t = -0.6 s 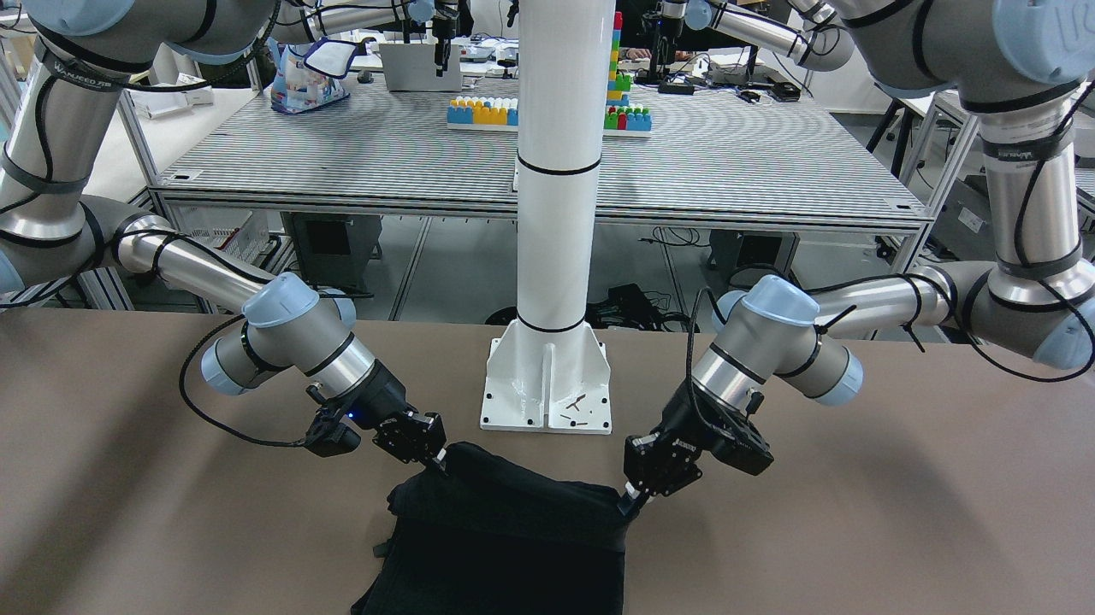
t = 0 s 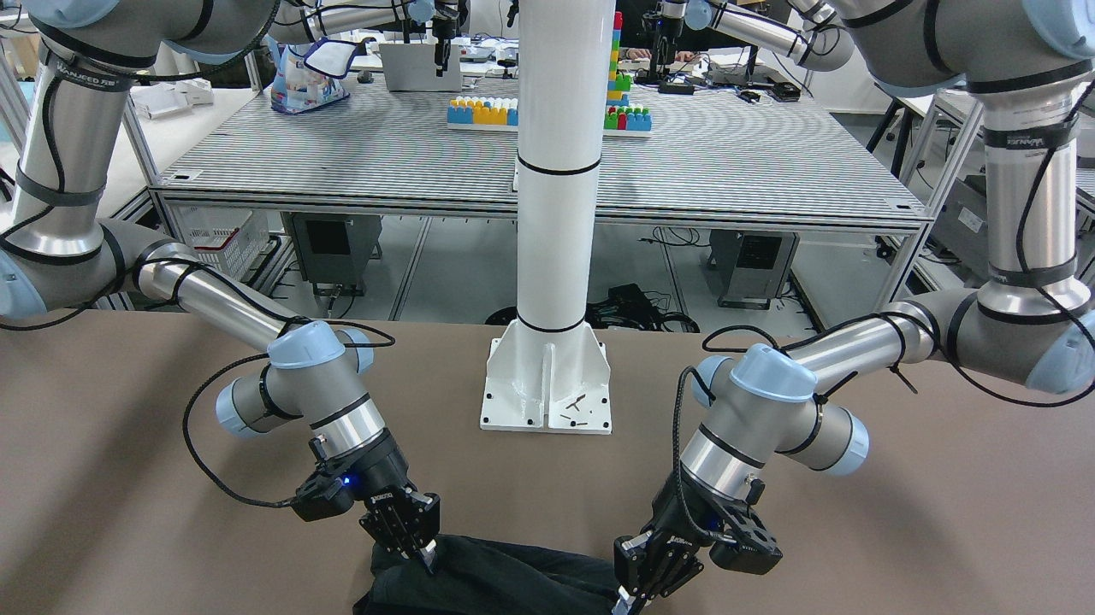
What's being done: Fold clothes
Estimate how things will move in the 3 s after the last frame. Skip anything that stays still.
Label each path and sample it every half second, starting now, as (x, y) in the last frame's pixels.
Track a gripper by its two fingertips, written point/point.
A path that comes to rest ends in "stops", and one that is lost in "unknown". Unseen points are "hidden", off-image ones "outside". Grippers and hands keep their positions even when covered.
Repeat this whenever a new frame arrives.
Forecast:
left gripper: (423, 569)/(431, 565) (417, 590)/(426, 589) (411, 612)/(422, 612) (407, 613)/(449, 610) (410, 610)/(468, 603) (348, 610)/(414, 605) (214, 613)/(291, 613)
right gripper: (618, 613)/(626, 613) (622, 613)/(630, 613) (626, 613)/(634, 613) (652, 613)/(695, 613) (718, 613)/(777, 613) (763, 613)/(825, 613) outside

